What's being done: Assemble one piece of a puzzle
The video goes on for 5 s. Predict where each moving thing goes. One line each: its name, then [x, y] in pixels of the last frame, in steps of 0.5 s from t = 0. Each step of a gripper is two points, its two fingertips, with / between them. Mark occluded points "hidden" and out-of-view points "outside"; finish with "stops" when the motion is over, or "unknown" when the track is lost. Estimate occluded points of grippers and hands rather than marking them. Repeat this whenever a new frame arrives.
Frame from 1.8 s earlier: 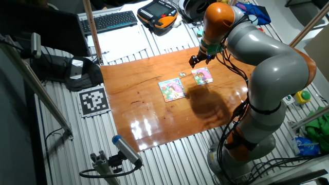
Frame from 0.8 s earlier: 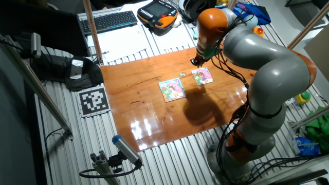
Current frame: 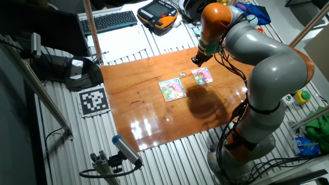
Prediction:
gripper: [198, 66]/[198, 66] [198, 66]/[198, 66] [198, 65]/[198, 65] [195, 64]/[195, 64] [190, 65]/[190, 65] [188, 65]/[188, 65] [188, 65]/[188, 65] [188, 65]/[188, 65] [186, 65]/[186, 65] stops

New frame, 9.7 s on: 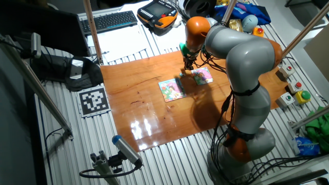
gripper: [185, 68]/[186, 69] [185, 68]/[186, 70] [184, 66]/[186, 72] [184, 68]/[186, 74] stops

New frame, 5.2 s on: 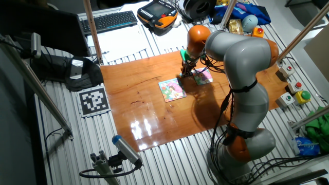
small colorful puzzle piece: [182, 75] [183, 74] [183, 73] [186, 72] [189, 72] [193, 71] [196, 71] [198, 71] stops
gripper: [183, 72]/[185, 76] [183, 72]/[185, 76] [184, 71]/[186, 75] [186, 70]/[188, 74] [190, 69]/[192, 72] [194, 69]/[196, 72] [197, 69]/[199, 73] [199, 69]/[201, 72] stops

